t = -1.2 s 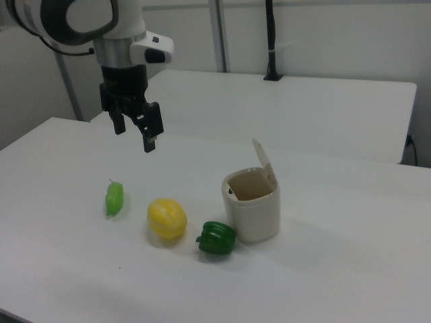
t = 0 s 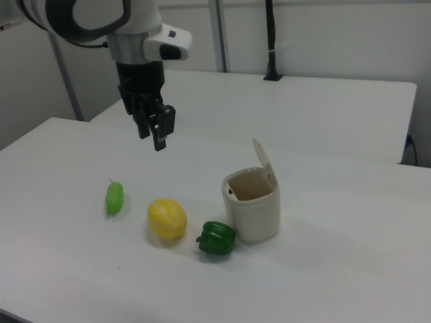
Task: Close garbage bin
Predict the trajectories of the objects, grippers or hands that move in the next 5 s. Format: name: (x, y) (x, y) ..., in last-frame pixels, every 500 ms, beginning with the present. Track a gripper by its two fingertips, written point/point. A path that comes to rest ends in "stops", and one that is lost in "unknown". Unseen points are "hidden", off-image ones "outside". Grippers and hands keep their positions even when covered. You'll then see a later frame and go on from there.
cream garbage bin lid: (265, 162) (265, 162) (265, 162) (265, 162) (265, 162) (264, 163) (262, 166) (257, 174) (252, 181) stops
gripper: (162, 148)/(148, 137) (202, 133)/(200, 132) (247, 134)/(247, 134) (277, 137)/(277, 137) (278, 146)/(278, 146) (273, 153)/(273, 152) (261, 158)/(261, 158) (241, 175)/(241, 175) (237, 180)/(237, 180) stops

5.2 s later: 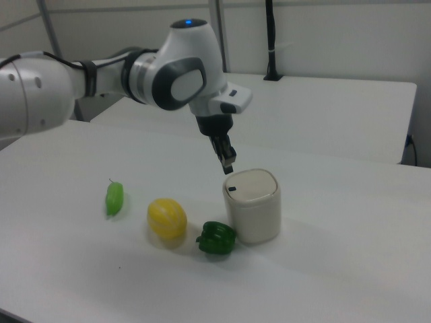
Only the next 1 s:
gripper: (231, 173)/(231, 173) (196, 166)/(186, 159) (163, 158)/(138, 146)

